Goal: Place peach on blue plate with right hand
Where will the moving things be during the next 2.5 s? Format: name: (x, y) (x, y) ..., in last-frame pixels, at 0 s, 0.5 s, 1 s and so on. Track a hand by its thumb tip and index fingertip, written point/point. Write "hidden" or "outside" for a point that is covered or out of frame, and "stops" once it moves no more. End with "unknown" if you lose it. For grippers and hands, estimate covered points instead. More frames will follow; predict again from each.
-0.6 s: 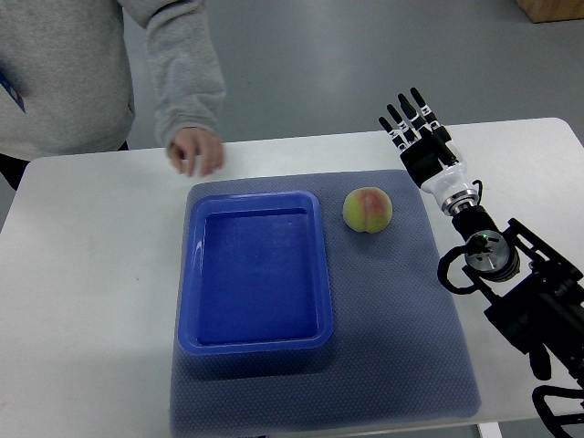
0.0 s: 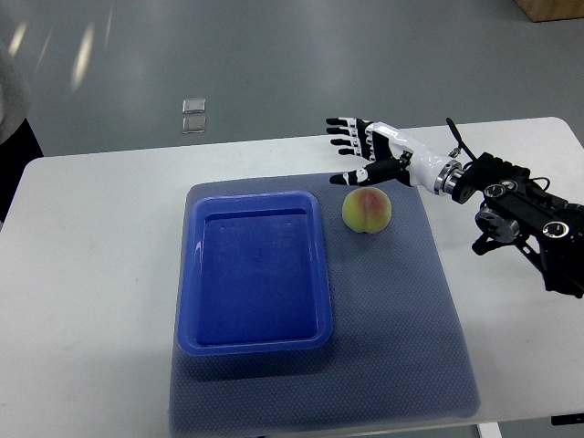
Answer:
yellow-red peach: (367, 210) (367, 210) (361, 195) (336, 147) (249, 207) (235, 260)
black and white robot hand (right): (332, 180)/(328, 121) (379, 229)/(345, 180) (373, 213)/(345, 173) (351, 167)/(319, 121) (264, 227)/(230, 182) (250, 277)/(216, 237)

